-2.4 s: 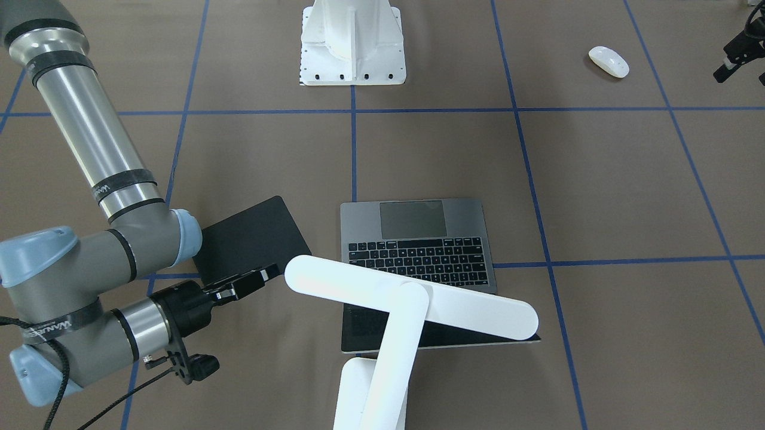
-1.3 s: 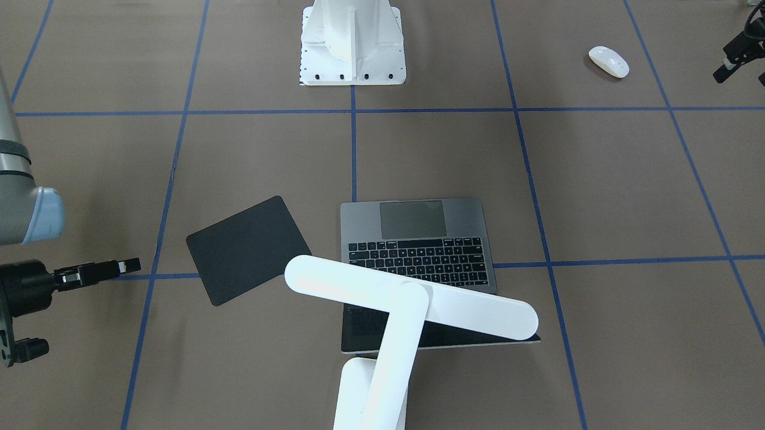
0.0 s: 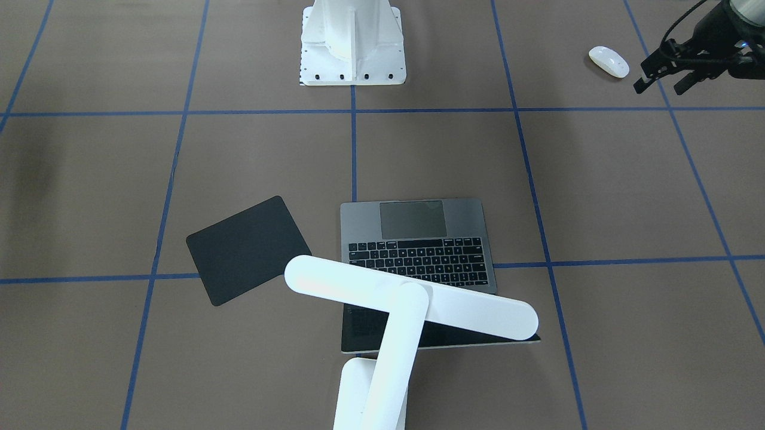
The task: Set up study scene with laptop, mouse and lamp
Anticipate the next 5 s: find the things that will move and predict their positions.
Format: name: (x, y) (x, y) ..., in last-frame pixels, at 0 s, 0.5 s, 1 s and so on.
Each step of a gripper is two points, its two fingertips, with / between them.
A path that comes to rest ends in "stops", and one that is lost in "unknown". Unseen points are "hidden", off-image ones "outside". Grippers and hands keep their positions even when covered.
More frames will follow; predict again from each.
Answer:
robot's left gripper: (675, 92)/(638, 91) (658, 68)/(629, 76) (667, 52)/(644, 65) (684, 43)/(665, 57) (697, 44)/(678, 60) (708, 48)/(688, 65) (720, 50)/(699, 66) (711, 62)/(690, 79) (671, 69)/(650, 86) (656, 63)/(636, 78) (643, 63)/(624, 79)

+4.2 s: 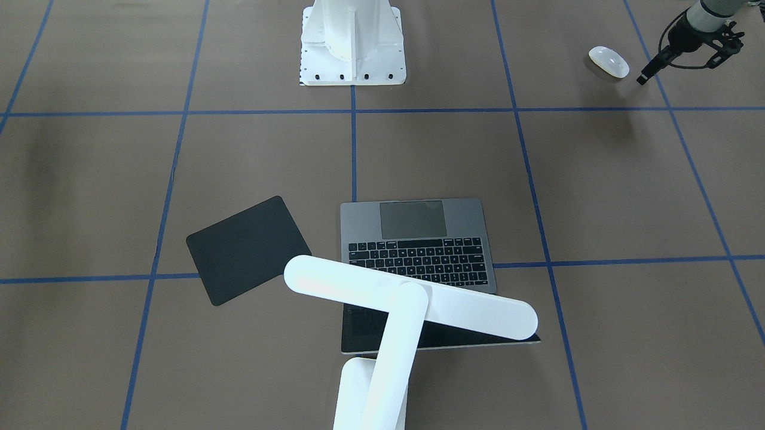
white computer mouse: (608, 62) (608, 62) (608, 62) (608, 62) (608, 62) (607, 57) (606, 52) (603, 48) (594, 49) (581, 58) (558, 81)
robot's left gripper: (661, 67)/(640, 82) (652, 63)/(632, 79) (639, 62)/(621, 78) (624, 57)/(606, 74) (620, 56)/(602, 73) (611, 55)/(598, 67) (612, 47)/(601, 59) (604, 40)/(592, 52) (597, 41)/(582, 49) (581, 57)/(565, 63) (567, 75)/(549, 79)

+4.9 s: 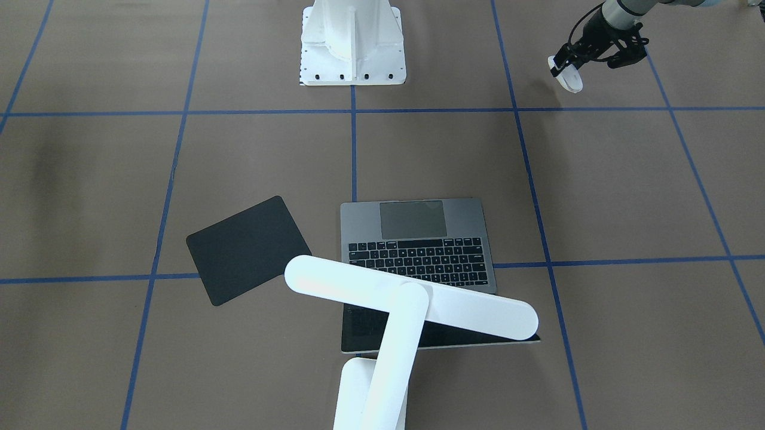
white computer mouse: (565, 74) (541, 97) (517, 121) (459, 148) (395, 181) (332, 214) (286, 236) (272, 235) (258, 233) stops
robot's left gripper: (570, 71)/(553, 75) (554, 91)/(536, 94) (527, 116)/(506, 118) (471, 144)/(447, 145) (398, 180)/(371, 182) (330, 216)/(301, 220) (287, 236)/(258, 240) (272, 234)/(243, 238) (274, 231)/(245, 234) stops
robot's right gripper: outside outside outside outside outside outside (3, 211)/outside (10, 209)/outside (13, 209)/outside stops

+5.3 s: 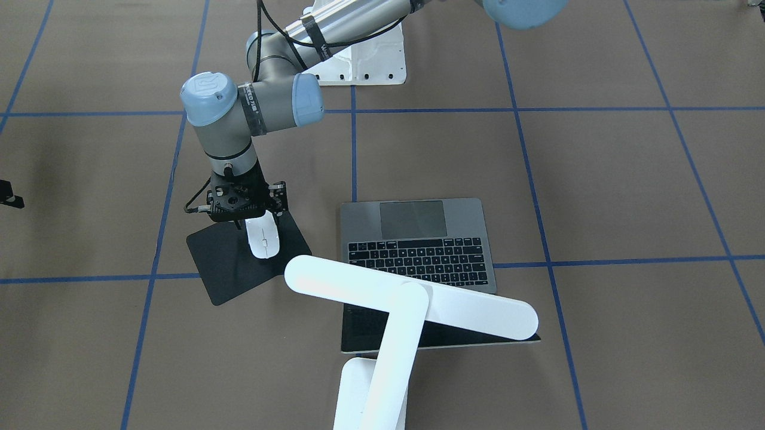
robot's left gripper: (276, 224)/(242, 228) (277, 220)/(233, 224) (330, 209)/(286, 210) (438, 209)/(393, 206) (568, 215)/(520, 206) (739, 205)/(689, 193) outside outside outside stops
robot's right gripper: (16, 209)/outside (17, 210)/outside (8, 213)/outside outside outside outside outside outside stops

